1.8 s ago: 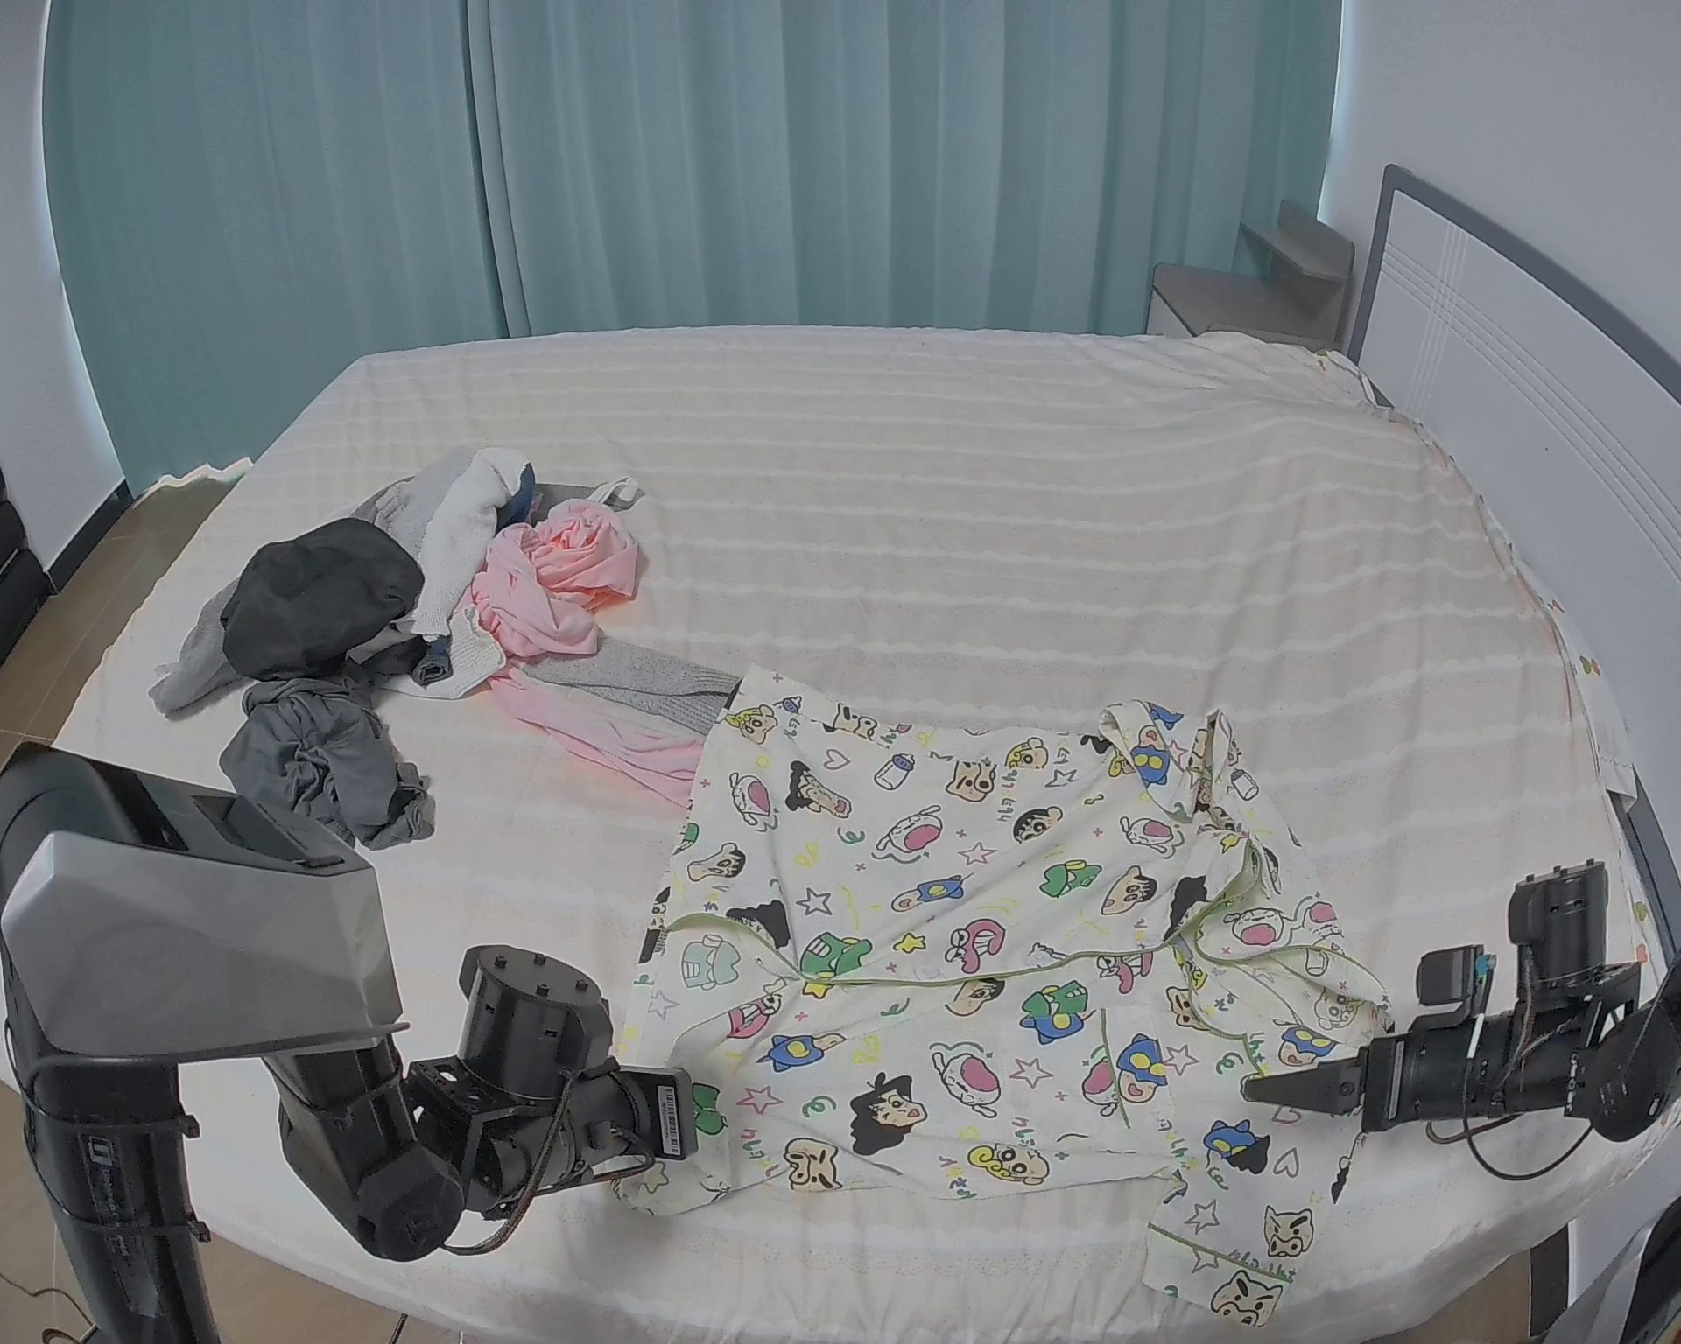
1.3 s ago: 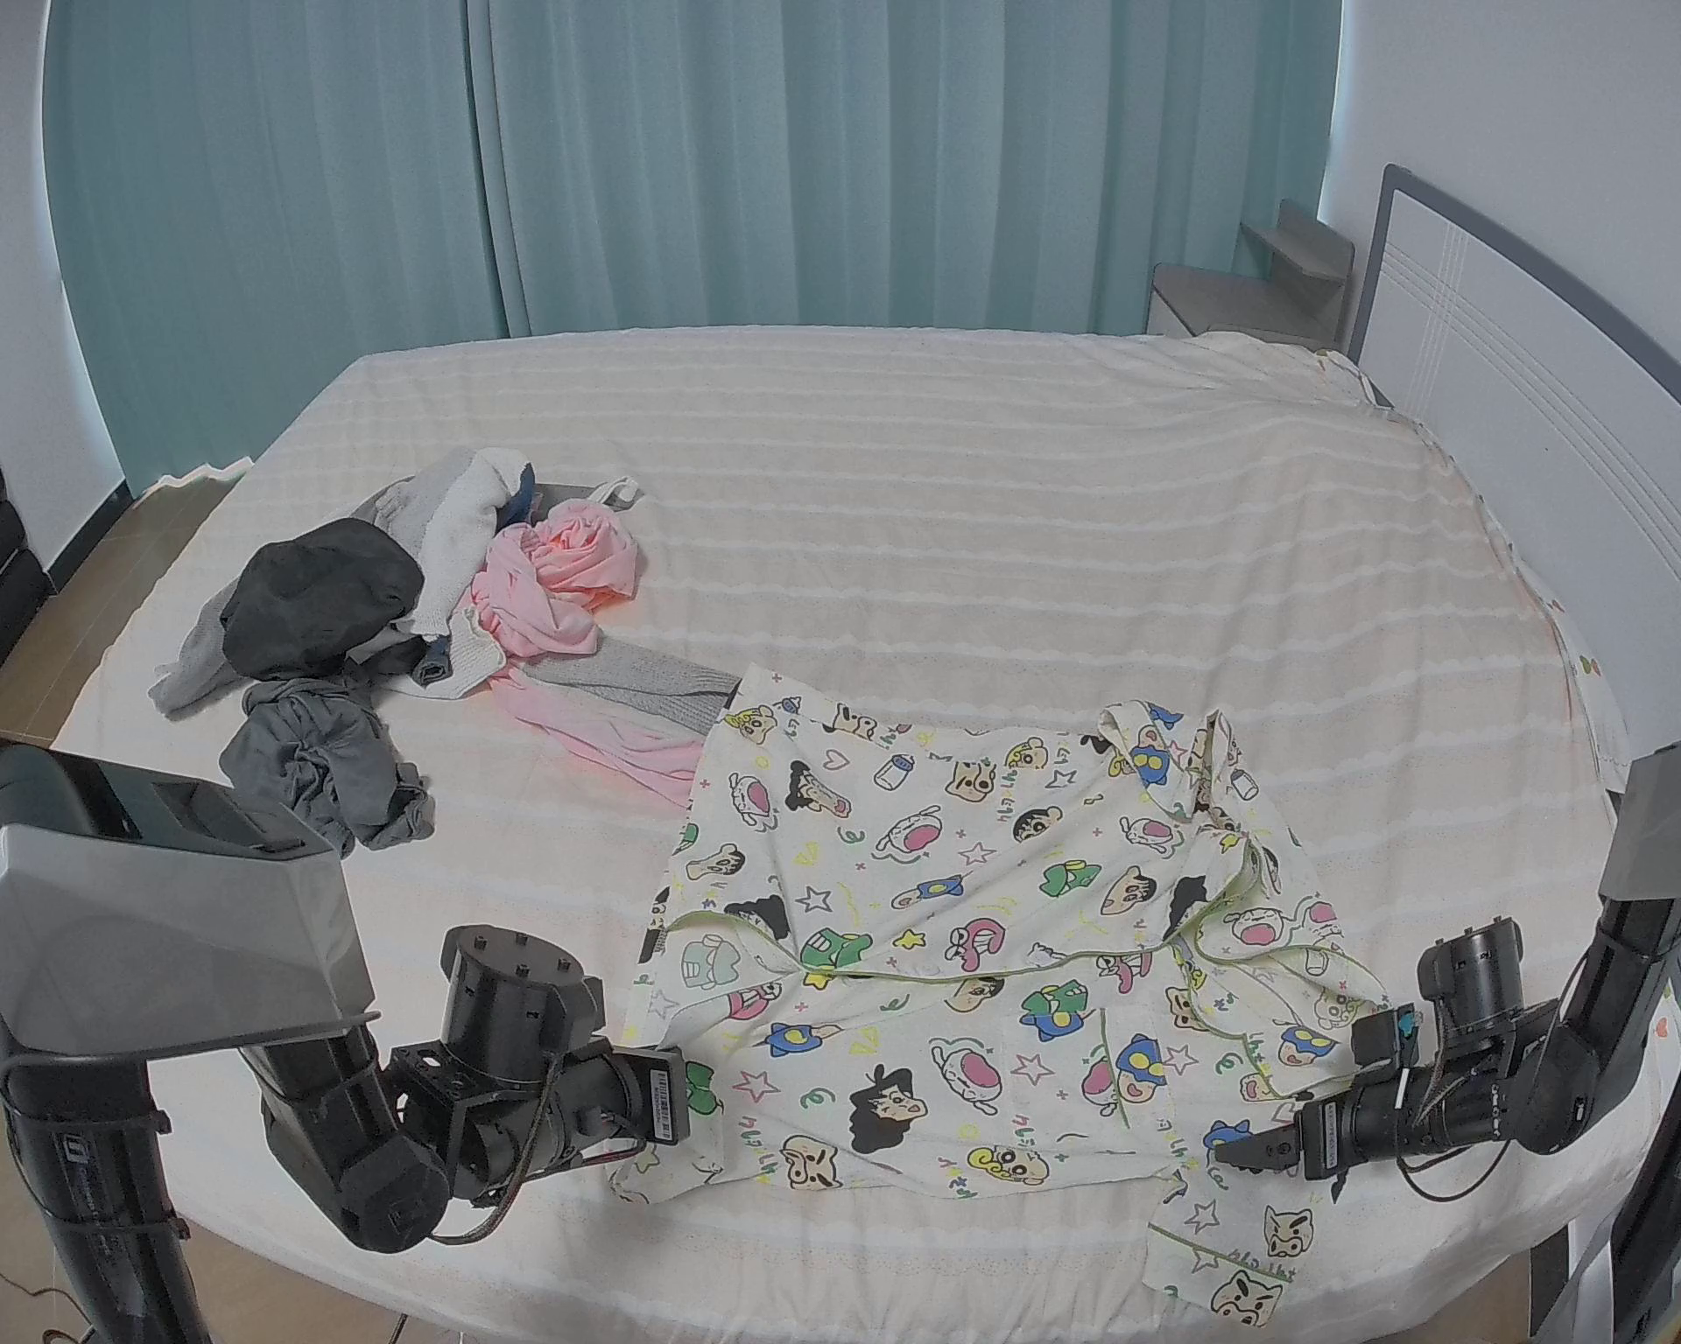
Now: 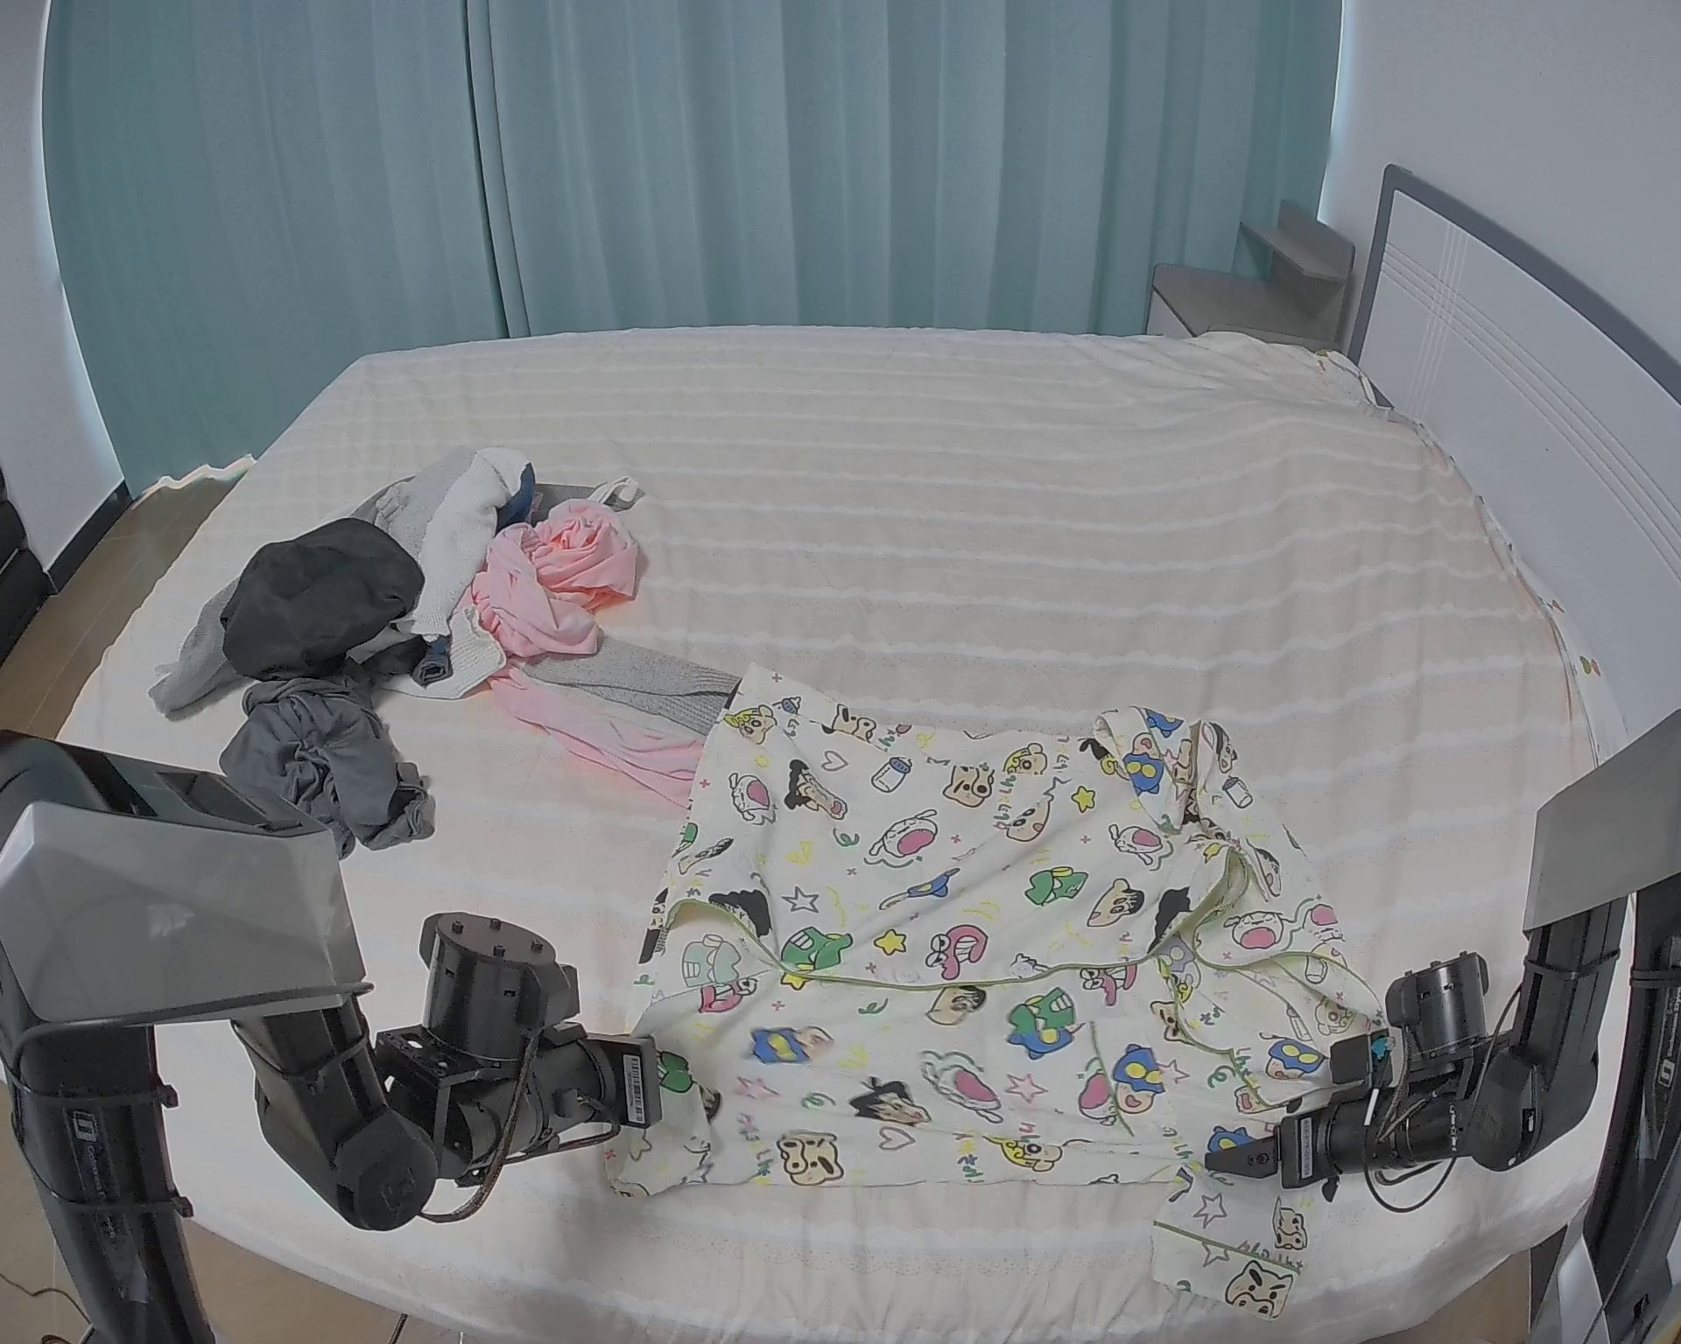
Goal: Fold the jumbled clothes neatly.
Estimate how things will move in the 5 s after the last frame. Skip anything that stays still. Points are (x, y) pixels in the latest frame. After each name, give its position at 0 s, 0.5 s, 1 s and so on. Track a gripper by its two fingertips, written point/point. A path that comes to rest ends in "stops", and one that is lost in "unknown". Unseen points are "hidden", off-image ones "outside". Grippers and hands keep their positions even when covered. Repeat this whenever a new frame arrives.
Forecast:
robot's left gripper: (635, 1037)/(644, 1038) (600, 1040)/(725, 1059) (615, 1091)/(737, 1113) (647, 1096)/(690, 1103) (642, 1080)/(648, 1081) (586, 1037)/(592, 1038) (557, 999)/(563, 1000) (550, 983)/(556, 984) (539, 935)/(545, 936) (552, 982)/(563, 984) (504, 916)/(612, 897)

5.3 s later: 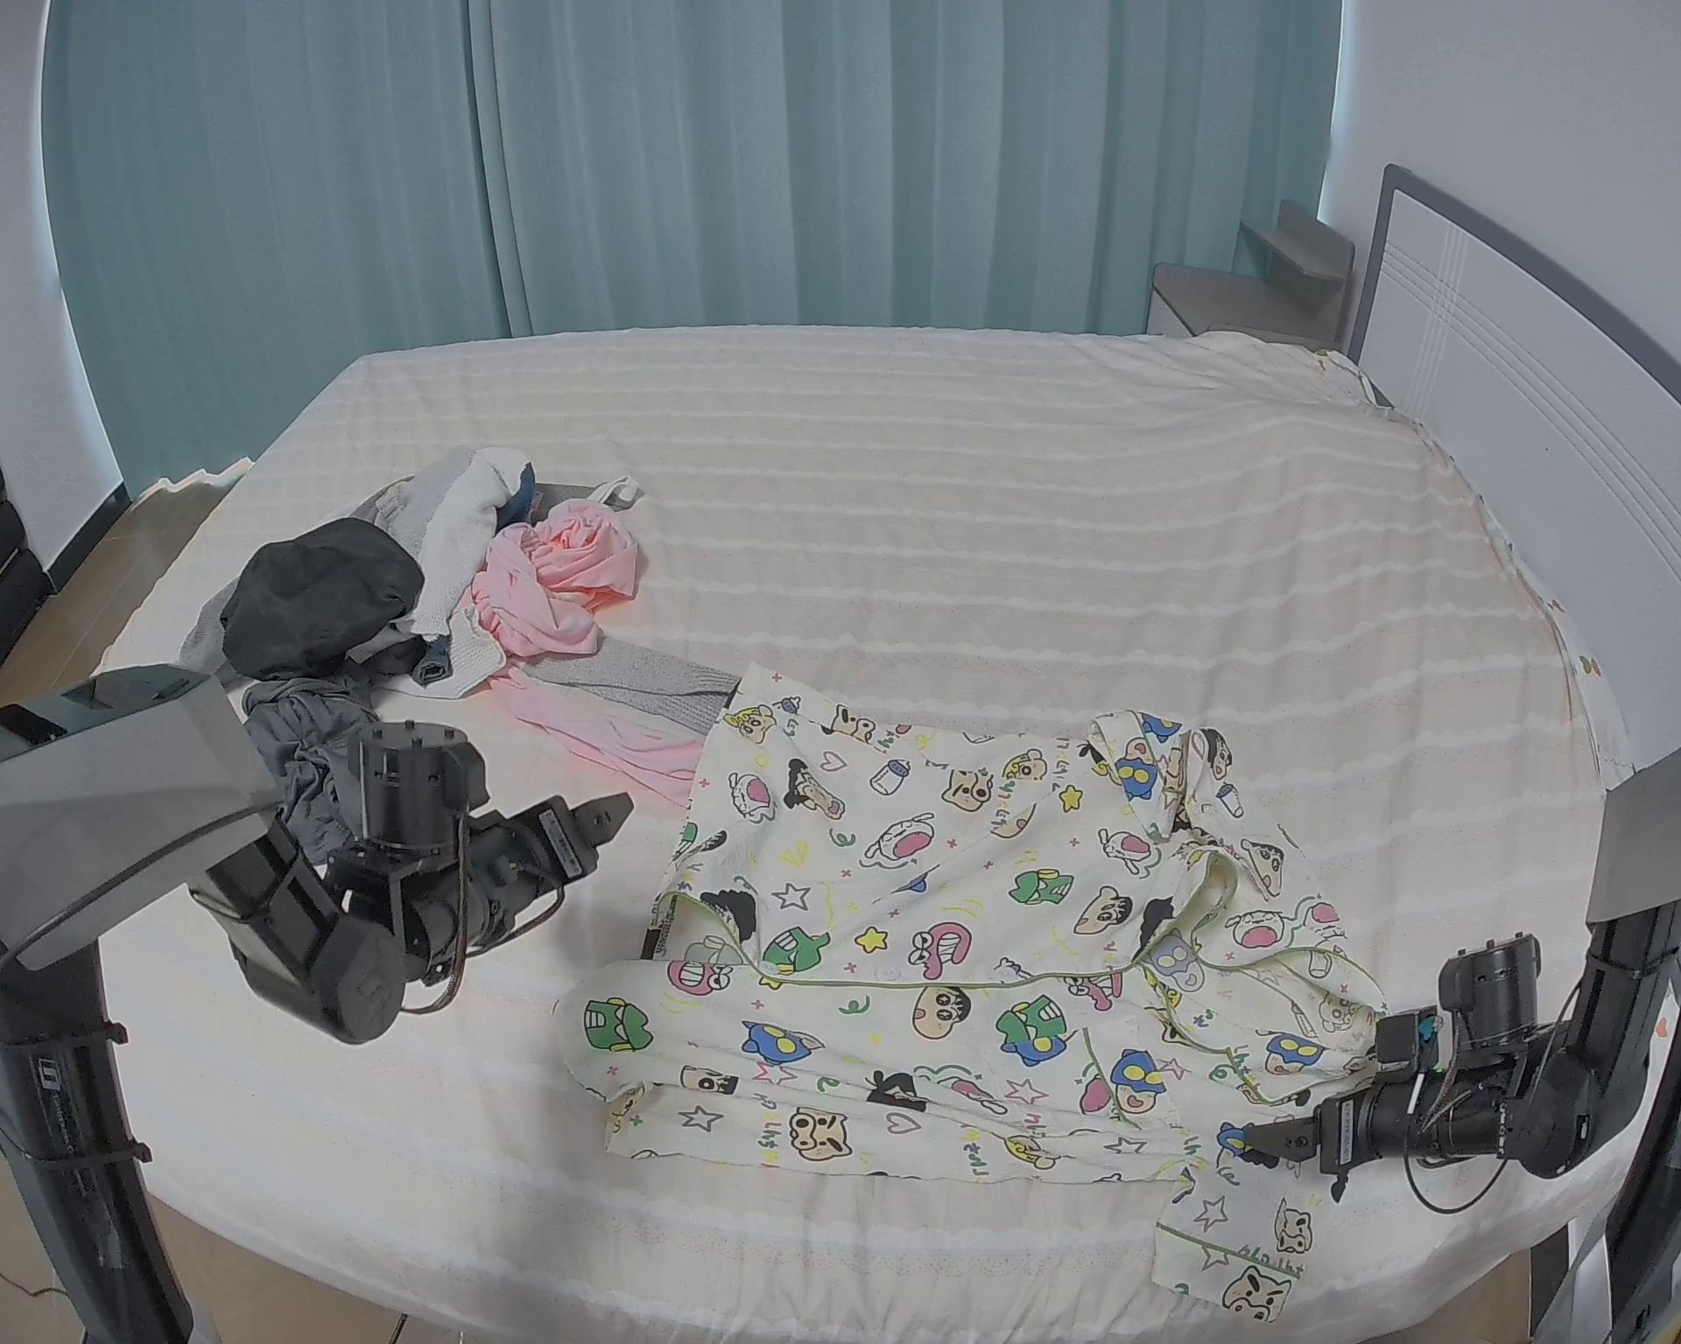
robot's left gripper: (518, 846)/(617, 799) (587, 871)/(683, 820) (641, 914)/(729, 851) (678, 889)/(686, 884) (669, 937)/(674, 936) (658, 949)/(668, 947) (596, 892)/(705, 858) (479, 905)/(588, 859) (397, 895)/(479, 810) stops
robot's right gripper: (1249, 1123)/(1340, 1093) (1321, 991)/(1412, 960) (1398, 899)/(1474, 887) (1404, 904)/(1477, 891) (1404, 920)/(1474, 902) (1406, 918)/(1476, 901) (1397, 932)/(1477, 912) (1352, 919)/(1438, 884) (1311, 942)/(1391, 894) (1281, 967)/(1356, 895) (1249, 978)/(1324, 902)

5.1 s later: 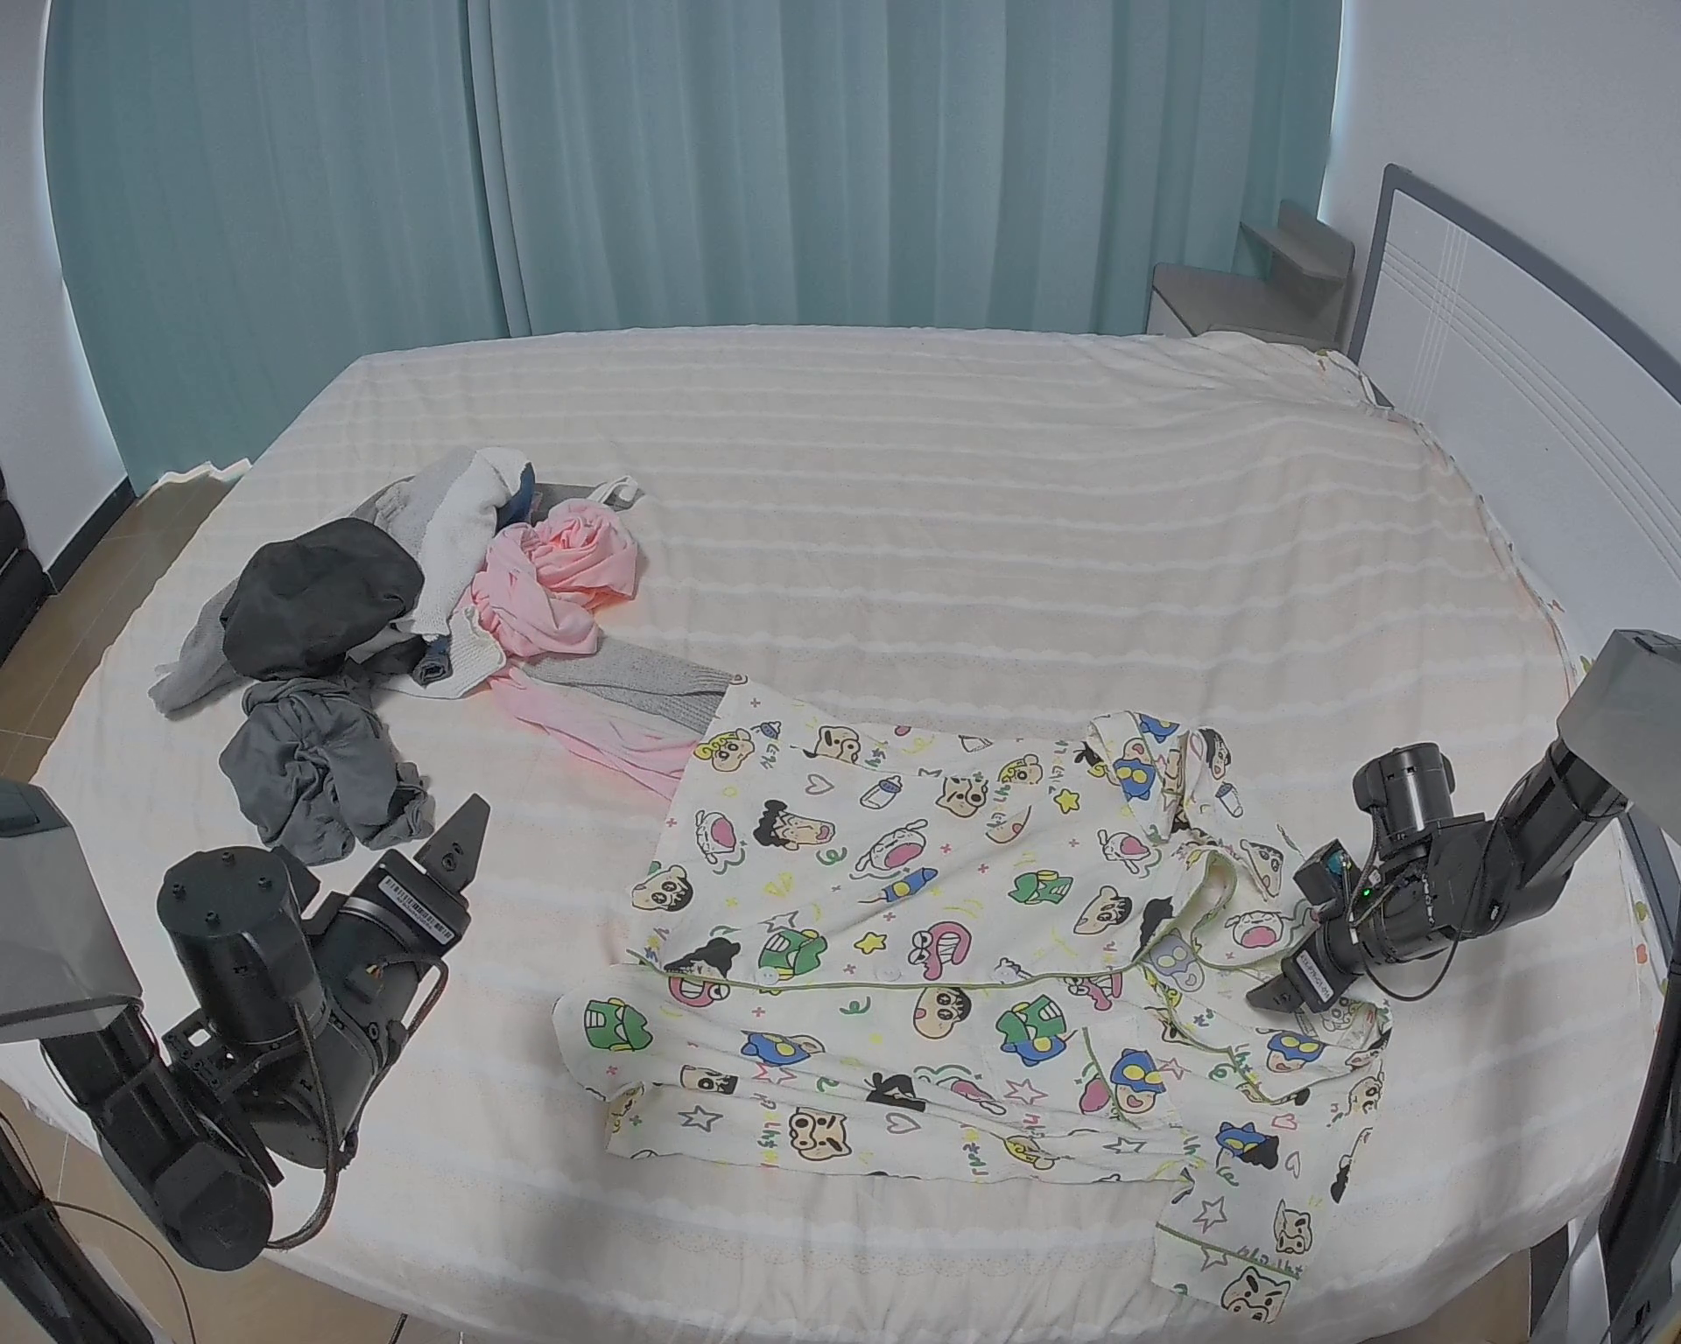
robot's right gripper: (1251, 979)/(1321, 908) (1311, 919)/(1315, 915) (1342, 868)/(1346, 866) (1384, 830)/(1388, 828) (1403, 825)/(1407, 825) (1374, 816)/(1454, 819) (1330, 733)/(1422, 754) (1411, 764)/(1493, 791) (1207, 754)/(1298, 795) (1109, 786)/(1211, 816) (1077, 815)/(1180, 839)

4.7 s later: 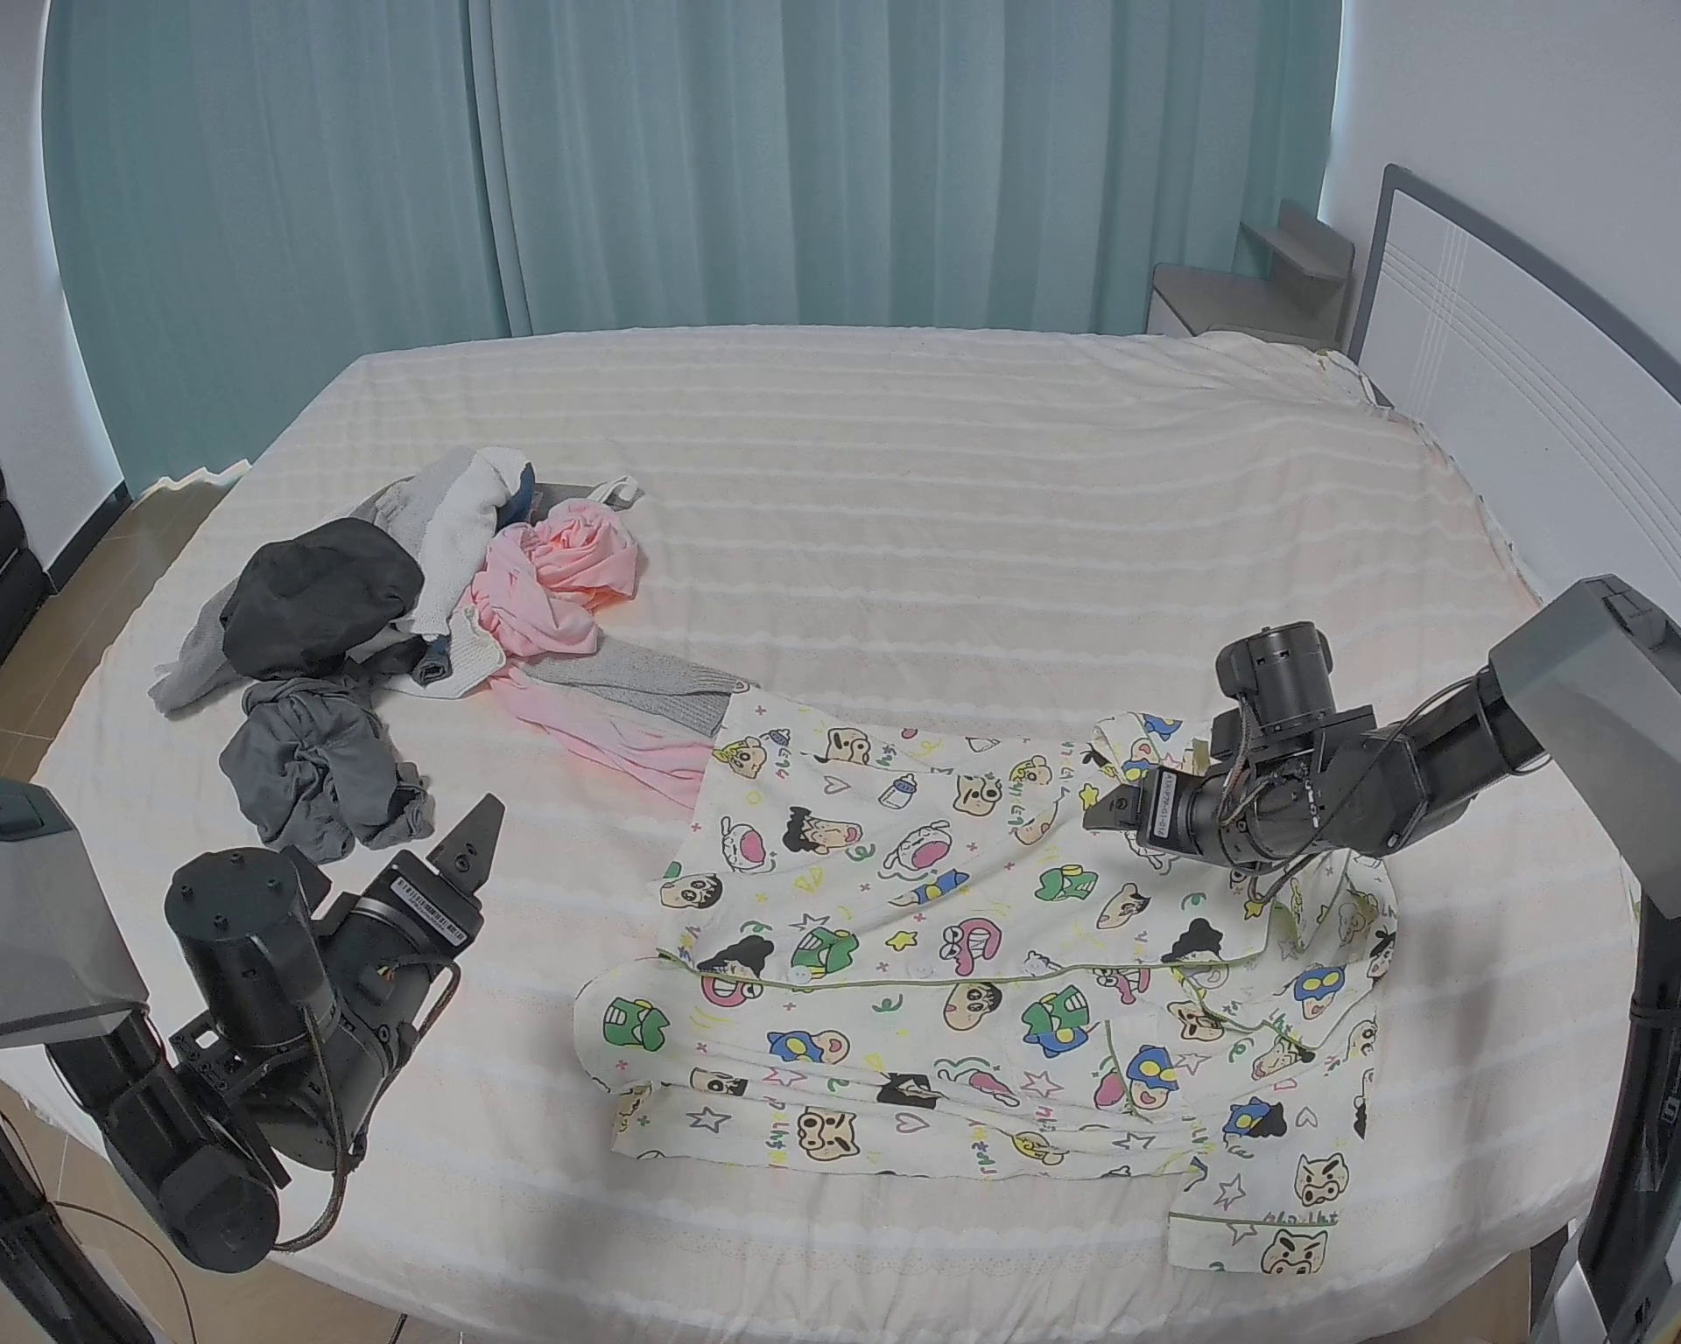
cartoon-print pajama shirt: (1019, 958) (1019, 969) (1019, 998) (1019, 998) (1019, 998) (1021, 994) stops
robot's left gripper: (400, 891)/(482, 804) (397, 879)/(471, 785) (397, 877)/(472, 784) (397, 877)/(472, 783) (398, 876)/(472, 782) (398, 877)/(472, 783) (398, 879)/(473, 786) (404, 889)/(480, 797) (404, 889)/(480, 797) (460, 874)/(548, 798) (548, 779)/(640, 705)
robot's right gripper: (1087, 805)/(1190, 832) (1078, 815)/(1182, 839) (1079, 819)/(1182, 842) (1122, 815)/(1227, 836) (1137, 811)/(1170, 817) (1166, 738)/(1171, 739) (1228, 587)/(1232, 589) (1249, 625)/(1256, 628) (1235, 592)/(1317, 641) (1248, 629)/(1334, 674) (1312, 728)/(1400, 772)

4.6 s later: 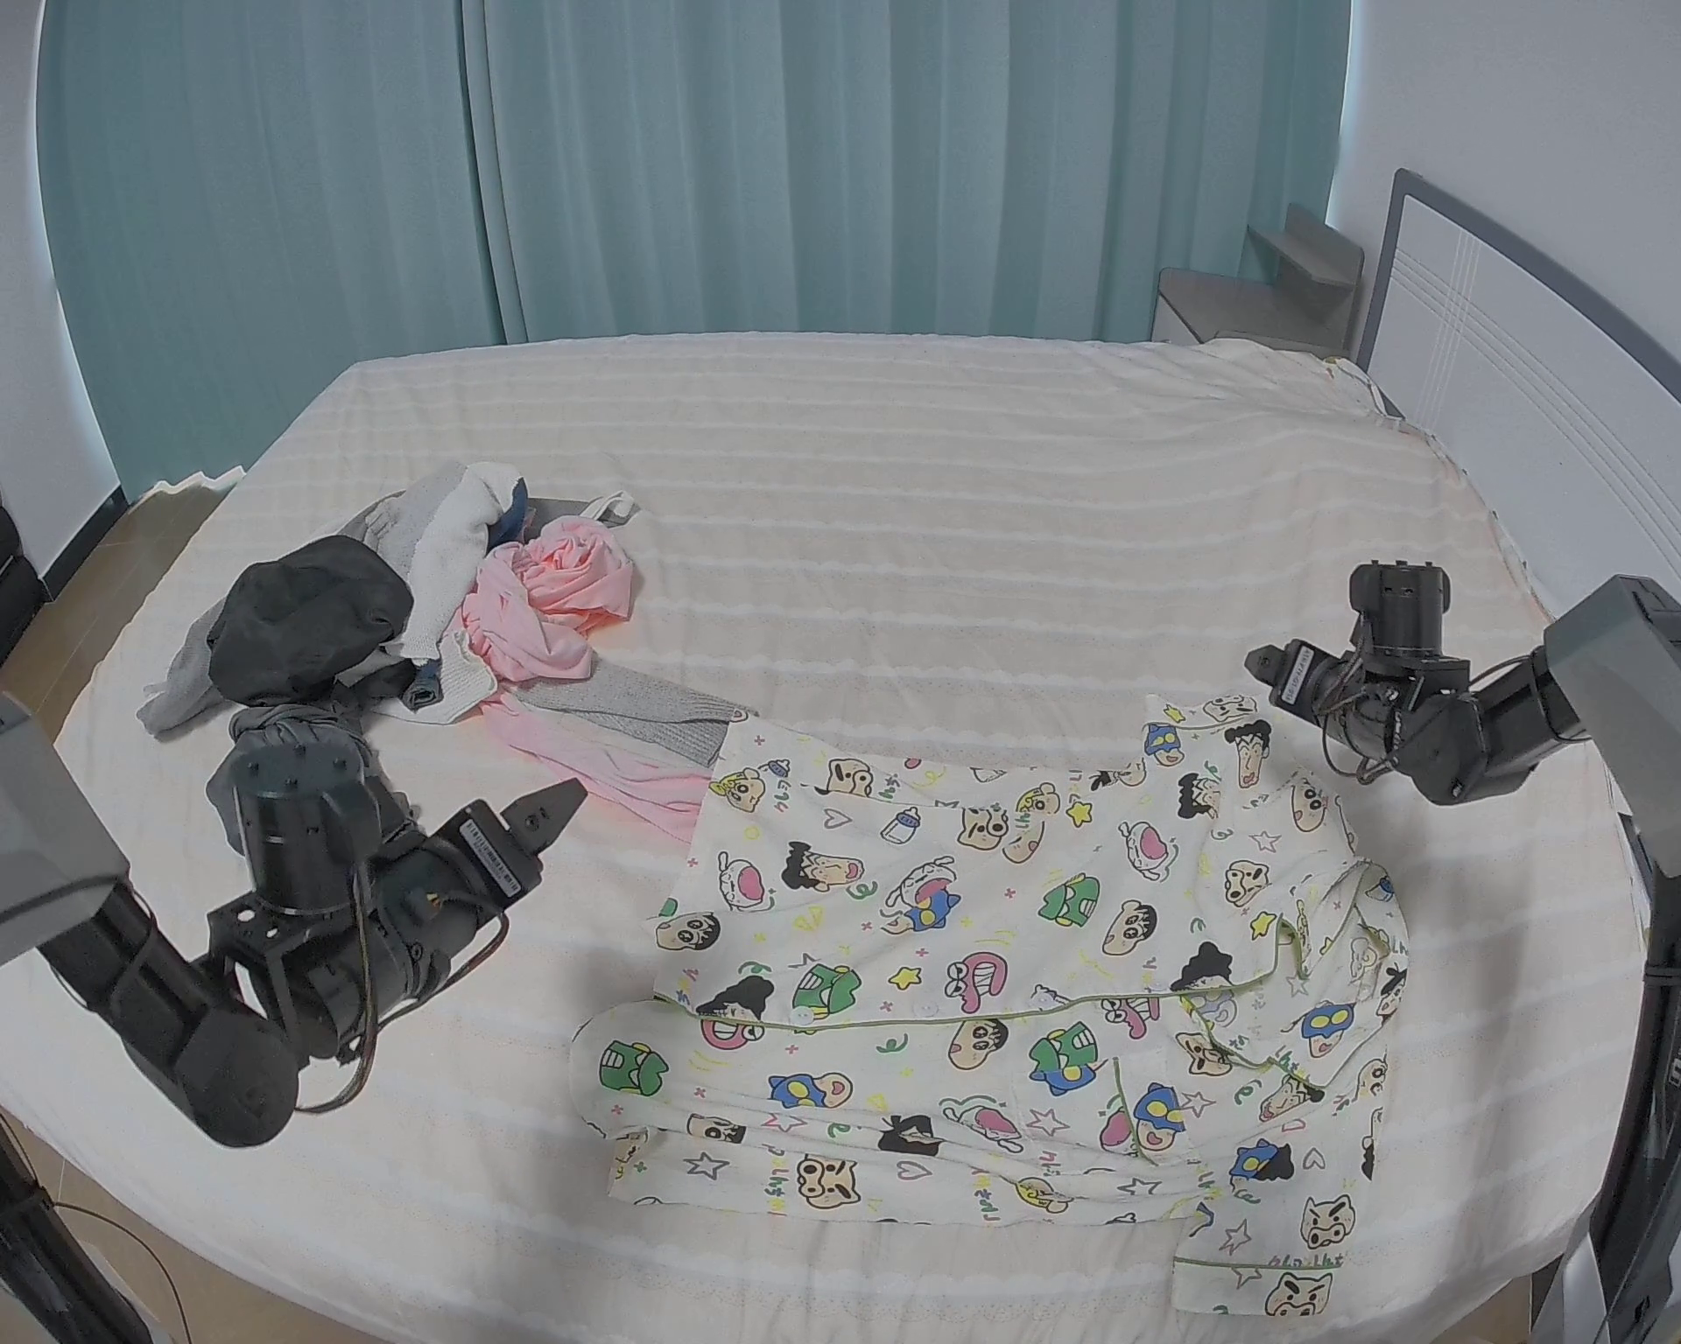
cartoon-print pajama shirt: (1027, 984) (1027, 984) (1027, 984) (1027, 984) (1027, 984) (1025, 984) (1010, 979) (981, 966) stops
robot's left gripper: (476, 863)/(568, 788) (569, 779)/(659, 707) (661, 816)/(749, 755) (669, 817)/(763, 770) (693, 835)/(786, 793) (722, 818)/(726, 816) (679, 791)/(683, 789) (632, 763)/(636, 761) (579, 772)/(661, 723) (534, 828)/(631, 775) (600, 1011)/(708, 945)
robot's right gripper: (1254, 647)/(1342, 693) (1338, 749)/(1425, 794) (1439, 787)/(1512, 830) (1470, 779)/(1537, 821) (1468, 788)/(1534, 828) (1466, 791)/(1532, 832) (1464, 795)/(1530, 836) (1463, 796)/(1529, 837) (1462, 802)/(1528, 843) (1459, 807)/(1526, 846) (1432, 869)/(1501, 895)

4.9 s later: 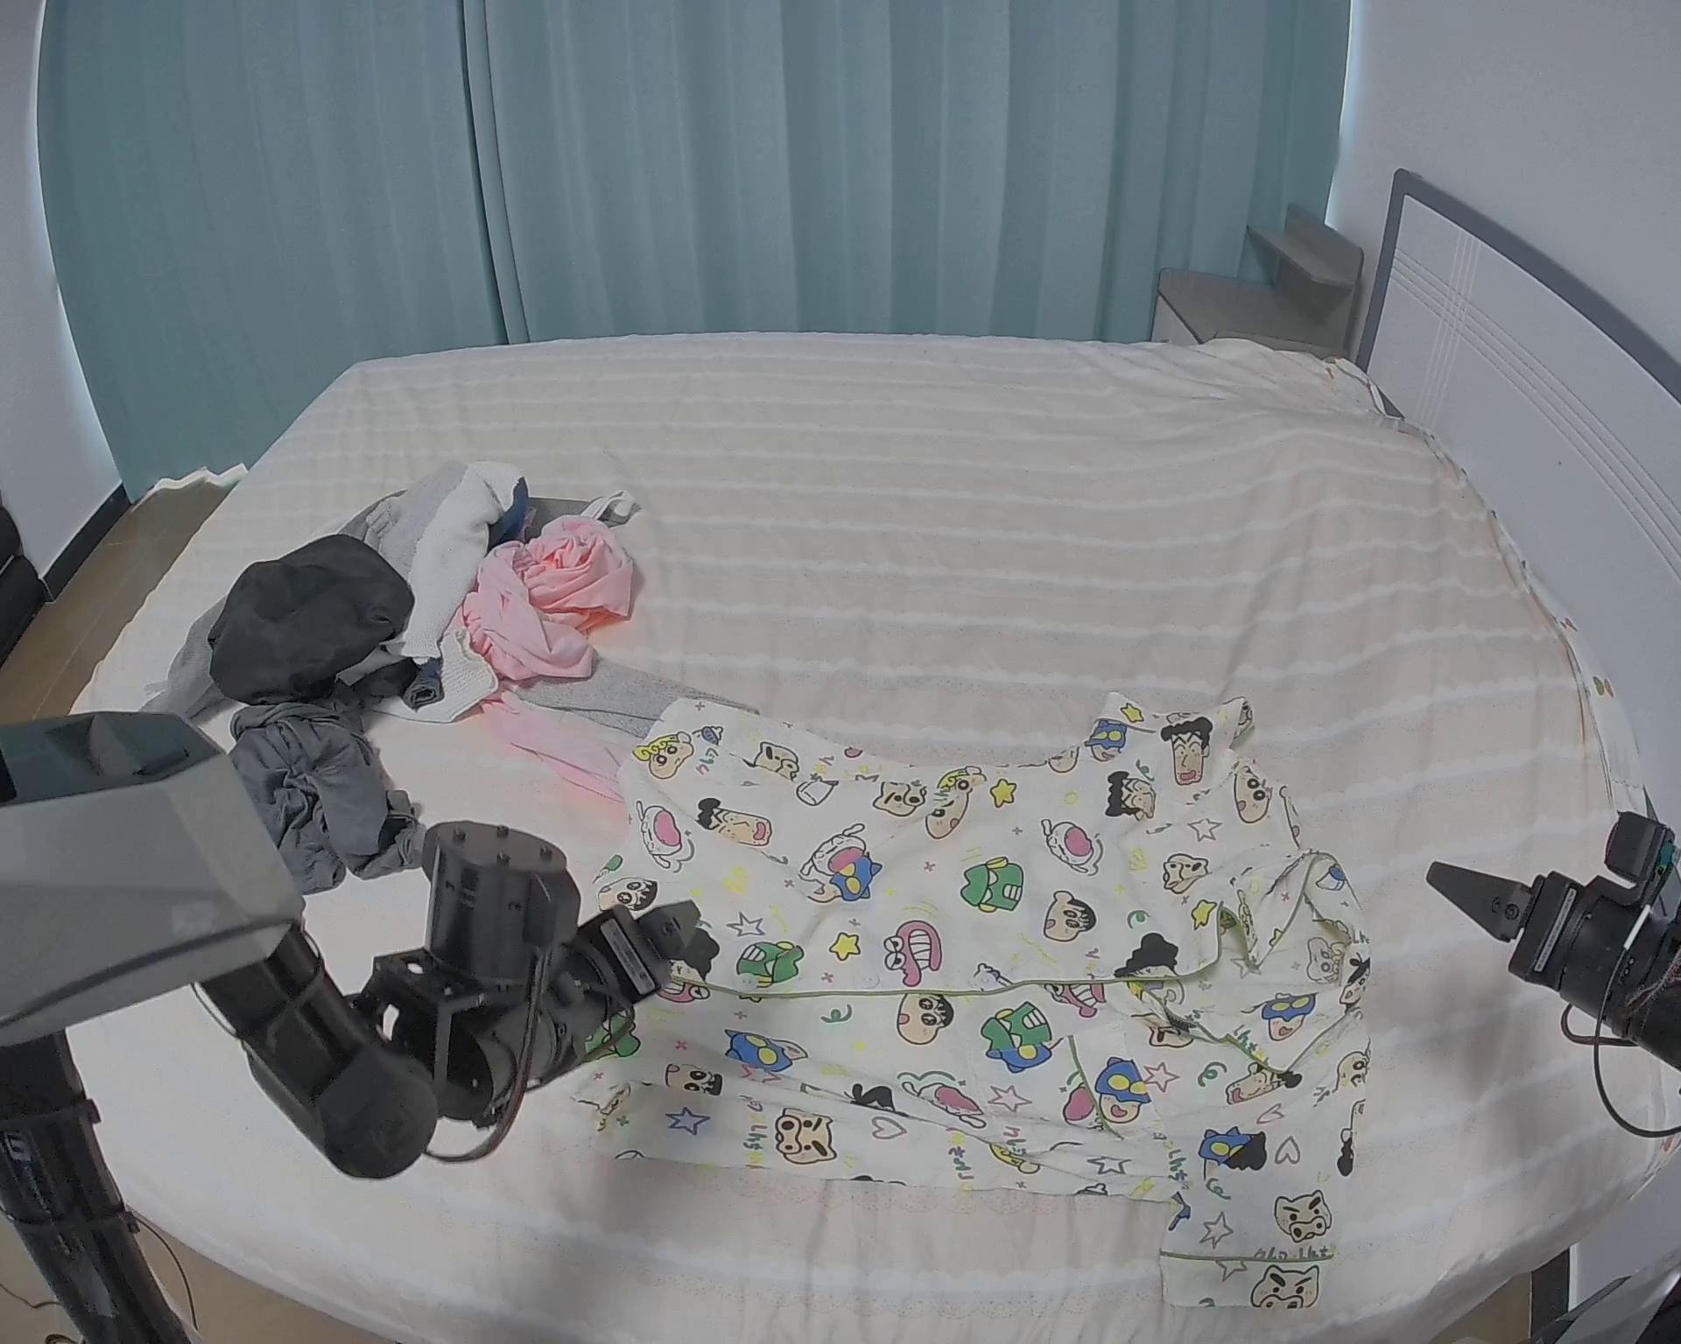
cartoon-print pajama shirt: (977, 963) (976, 939) (975, 914) (974, 890) stops
robot's left gripper: (578, 971)/(685, 907) (621, 1119)/(725, 1045) (613, 1138)/(719, 1071) (606, 1102)/(710, 1038) (608, 1078)/(715, 1020) (643, 1047)/(685, 1028) (643, 1055)/(649, 1052) (575, 1073)/(650, 1050) (567, 1046)/(690, 1022) (598, 1044)/(678, 1031) (623, 1051)/(628, 1051)
robot's right gripper: (1438, 854)/(1506, 883) (1422, 893)/(1492, 916) stops

